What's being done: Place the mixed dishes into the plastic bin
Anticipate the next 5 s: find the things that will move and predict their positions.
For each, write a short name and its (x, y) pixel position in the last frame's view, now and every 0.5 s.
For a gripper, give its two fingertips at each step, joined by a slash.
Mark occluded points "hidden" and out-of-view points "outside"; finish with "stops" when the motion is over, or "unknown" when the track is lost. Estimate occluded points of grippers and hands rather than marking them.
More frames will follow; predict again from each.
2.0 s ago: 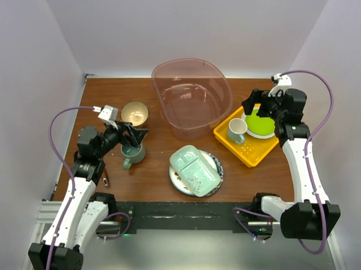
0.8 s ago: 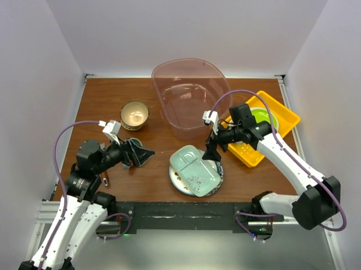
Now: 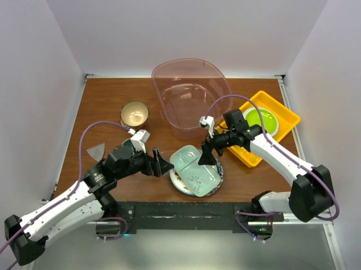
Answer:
robot's left gripper: (159, 161)/(173, 165) (159, 161)/(173, 165) (158, 161)/(173, 165) (158, 161)/(172, 165) (158, 161)/(172, 165) (157, 161)/(172, 164) (158, 162)/(172, 165) (158, 162)/(172, 165) (160, 162)/(173, 164) (164, 161)/(176, 160) (172, 162)/(183, 159)
robot's right gripper: (199, 163)/(204, 150) (197, 162)/(203, 149) (196, 163)/(203, 152) (195, 160)/(203, 152) (194, 160)/(203, 152) (194, 161)/(202, 154) (195, 160)/(202, 156) (198, 159)/(200, 158) (199, 158)/(200, 158) (204, 152)/(204, 152) (204, 148)/(204, 148)

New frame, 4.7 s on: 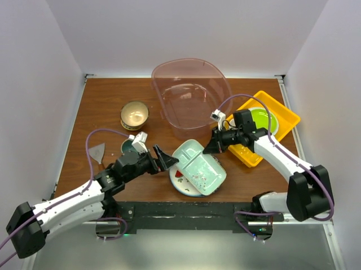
pale green rectangular divided dish: (199, 167) (197, 164) (194, 162) (187, 156) (185, 137) (187, 108) (190, 77) (196, 81) (196, 93) (197, 94) (194, 96)
robot's left gripper: (166, 162)/(178, 160) (177, 160)/(183, 159) (176, 155)/(176, 155) (170, 153)/(170, 153) (167, 131)/(167, 131) (163, 104)/(163, 104) (171, 73)/(171, 73) (182, 78)/(182, 78) (181, 91)/(182, 90) (179, 91)/(187, 84) (177, 80)/(188, 74)
robot's right gripper: (203, 152)/(204, 152) (204, 147)/(204, 147) (203, 147)/(203, 147) (207, 152)/(209, 142) (214, 149)/(216, 138) (216, 149)/(217, 138) stops

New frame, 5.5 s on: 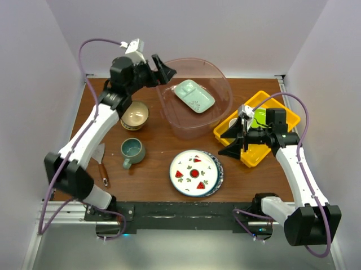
robot's left gripper: (159, 73)/(175, 71) (130, 105)/(149, 112) (127, 129)/(145, 137) stops
robot's right gripper: (218, 152)/(220, 137) (221, 154)/(223, 136) (216, 167)/(213, 146) (210, 177)/(203, 156) (205, 177)/(201, 158) (205, 156)/(211, 142) (206, 154)/(211, 145) (206, 152)/(209, 146) (204, 155)/(207, 150) (205, 155)/(207, 152) (205, 153)/(205, 153)

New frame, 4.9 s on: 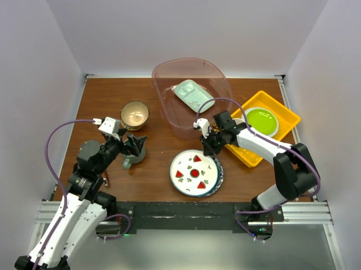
robot's left gripper: (127, 129)/(145, 136) (127, 129)/(146, 136) (128, 129)/(146, 136) (132, 131)/(149, 138) (139, 133)/(155, 142) (150, 142)/(163, 150) (158, 150)/(171, 158) (160, 153)/(173, 162) (171, 154)/(183, 163) (181, 160)/(183, 162) (181, 160)/(181, 160)

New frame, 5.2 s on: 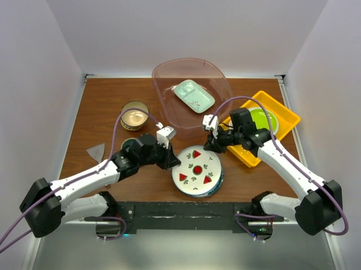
white watermelon-pattern plate: (196, 170) (194, 163) (186, 155) (179, 146) (178, 138) (180, 131) (181, 122) (181, 112) (180, 104) (180, 96) (181, 89)
robot's left gripper: (179, 161)/(180, 161) (175, 156)/(175, 156) (164, 153)/(165, 153) (158, 143)/(159, 144) (157, 135)/(157, 135) (159, 128)/(160, 128) (160, 119)/(161, 119) (160, 112)/(161, 112) (159, 102)/(159, 102) (158, 96)/(159, 96) (161, 90)/(161, 90)
robot's right gripper: (204, 149)/(205, 146) (207, 152)/(211, 138) (212, 150)/(217, 134) stops

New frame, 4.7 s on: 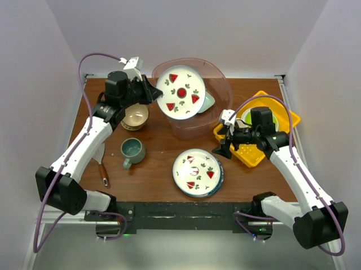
white watermelon-pattern plate: (181, 92) (183, 86) (187, 79) (189, 81) (191, 84) (194, 88) (193, 91) (190, 94) stops
robot's left gripper: (160, 92)/(161, 92) (162, 86)/(163, 86) (169, 77)/(169, 77) (174, 84)/(174, 83) (179, 89)/(179, 89) (179, 89)/(181, 88) (175, 94)/(185, 88) (169, 89)/(184, 84) (156, 70)/(174, 67) (144, 75)/(163, 75) (133, 99)/(152, 105)
robot's right gripper: (212, 151)/(217, 134) (212, 151)/(217, 134) (212, 151)/(217, 134) (212, 151)/(217, 134) (212, 152)/(217, 135) (213, 152)/(217, 135) (213, 152)/(218, 135) (213, 152)/(218, 134) (214, 151)/(220, 133) (217, 151)/(221, 130) (218, 156)/(220, 134)

